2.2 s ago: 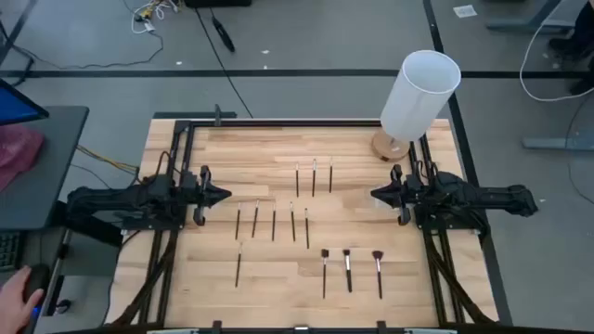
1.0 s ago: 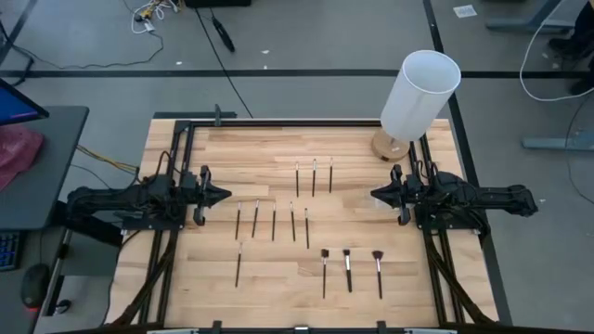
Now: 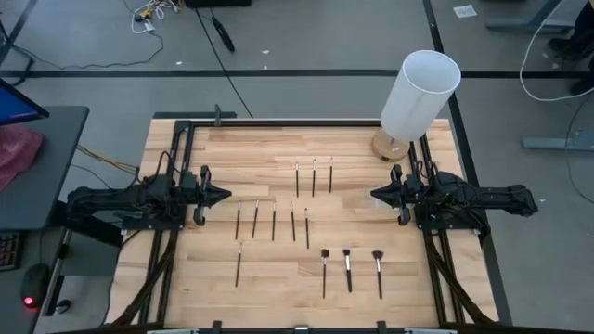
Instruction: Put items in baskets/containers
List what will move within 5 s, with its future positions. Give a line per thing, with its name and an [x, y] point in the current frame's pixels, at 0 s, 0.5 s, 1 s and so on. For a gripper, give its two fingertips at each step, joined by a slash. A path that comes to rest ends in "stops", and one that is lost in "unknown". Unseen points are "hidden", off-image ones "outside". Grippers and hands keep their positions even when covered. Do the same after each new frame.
robot's right gripper: [371, 194]/[371, 193] [373, 192]/[373, 190] [371, 177]/[371, 177] [353, 171]/[353, 171] [333, 167]/[334, 163] [309, 163]/[315, 153] [299, 165]/[311, 157] [304, 171]/[316, 166] [308, 170]/[319, 166] [312, 176]/[317, 173] [310, 178]/[318, 174]

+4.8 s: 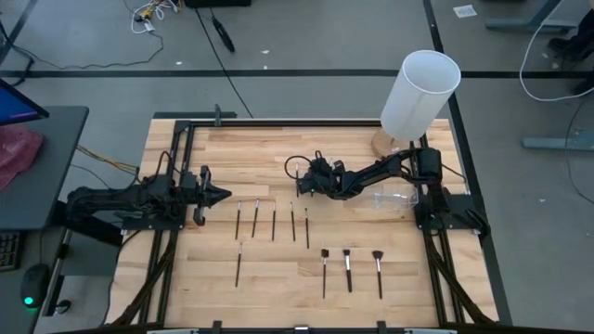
thin black makeup brush: [314, 178] [314, 178] hidden hidden [312, 178] [313, 179] [313, 182] [316, 188] [307, 199] [302, 212] [300, 211]
robot's left gripper: [232, 193]/[232, 194] [232, 193]/[232, 194] [232, 193]/[232, 194] [232, 193]/[232, 194] [232, 193]/[232, 194] [232, 193]/[232, 194] [232, 193]/[232, 194] [232, 193]/[232, 194] [232, 193]/[232, 194] [226, 180]/[226, 180] [244, 185]/[244, 185]
robot's right gripper: [312, 177]/[318, 174] [309, 181]/[318, 177] [311, 183]/[318, 179] [313, 181]/[315, 180] [313, 181]/[313, 181] [311, 181]/[312, 181] [309, 180]/[309, 180] [302, 180]/[303, 180] [293, 197]/[293, 196] [296, 214]/[296, 214] [297, 210]/[297, 209]

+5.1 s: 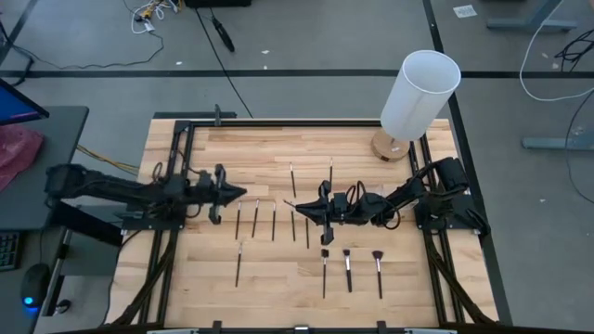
thin black makeup brush: [300, 210] [300, 209] [300, 208] [299, 208] [302, 204] [303, 202] [305, 203] [321, 201] [353, 185] [366, 180] [367, 183]
robot's left gripper: [248, 191]/[248, 192] [284, 197]/[283, 209] [295, 198]/[293, 208] [296, 204]/[296, 206] [297, 204]/[297, 205] [300, 198]/[300, 198] [300, 198]/[300, 199] [298, 193]/[299, 202] stops
robot's right gripper: [297, 210]/[297, 209] [296, 205]/[296, 204] [296, 206]/[296, 205] [295, 208]/[295, 208] [299, 212]/[301, 205] [294, 208]/[298, 197] [292, 202]/[292, 200] [313, 198]/[313, 197] [352, 177]/[352, 177] [359, 172]/[360, 171] [365, 177]/[366, 176]

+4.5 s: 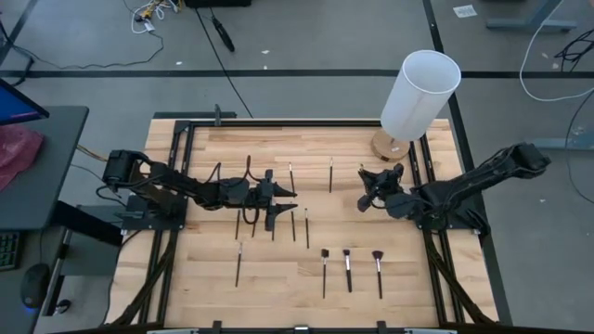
thin black makeup brush: [366, 180] [367, 183] [369, 186] [369, 190] [367, 195] hidden [367, 195] stops
robot's left gripper: [297, 196]/[298, 205] [297, 196]/[298, 205] [297, 196]/[298, 205] [297, 195]/[298, 205] [297, 195]/[298, 205] [295, 197]/[296, 207] [284, 180]/[290, 188] [284, 173]/[295, 182] [285, 171]/[295, 179] [282, 178]/[289, 184] [284, 180]/[286, 182]
robot's right gripper: [359, 172]/[360, 171] [365, 177]/[366, 176] [364, 184]/[365, 183] [362, 186]/[367, 182] [358, 181]/[365, 175] [324, 211]/[327, 206] [313, 222]/[315, 217] [313, 222]/[316, 217] [314, 222]/[316, 218] [314, 225]/[316, 221] [315, 227]/[317, 222]

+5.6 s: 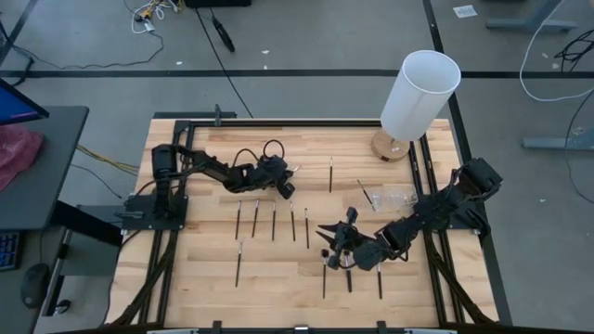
thin black makeup brush: [286, 178] [282, 186] [280, 190] [282, 189] [279, 186] [281, 186] [282, 185] [280, 188] [285, 193] [290, 205] [295, 219]
robot's left gripper: [287, 184]/[288, 185] [286, 188]/[286, 189] [285, 188]/[286, 189] [286, 184]/[287, 187] [280, 184]/[283, 189] [284, 183]/[286, 187] [283, 186]/[284, 187] [285, 188]/[286, 189] [292, 191]/[293, 192] [303, 213]/[303, 214] [302, 220]/[302, 221]
robot's right gripper: [316, 232]/[318, 227] [316, 232]/[318, 227] [316, 231]/[318, 227] [316, 231]/[318, 227] [316, 230]/[318, 225] [315, 228]/[317, 223] [315, 228]/[317, 224] [316, 230]/[318, 225] [314, 224]/[318, 218] [314, 224]/[318, 214] [308, 226]/[311, 217]

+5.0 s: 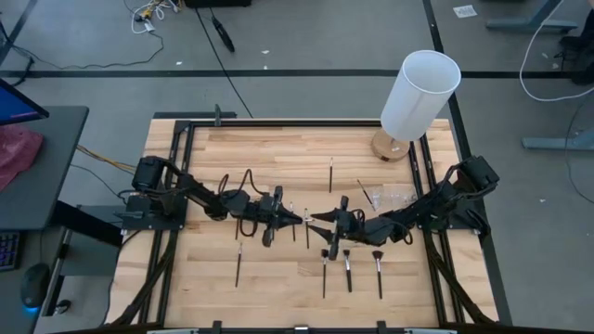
thin black makeup brush: [295, 219] [298, 219] [298, 219] [298, 219] hidden hidden hidden [387, 193] [388, 197] [389, 201] [387, 202]
robot's right gripper: [308, 226]/[311, 217] [308, 223]/[309, 219] [307, 223]/[308, 219] [308, 220]/[308, 220] [324, 217]/[324, 217] [371, 201]/[372, 201] [391, 185]/[391, 185] [387, 190]/[387, 190] [386, 193]/[387, 191] [384, 194]/[387, 191] [379, 197]/[387, 187]

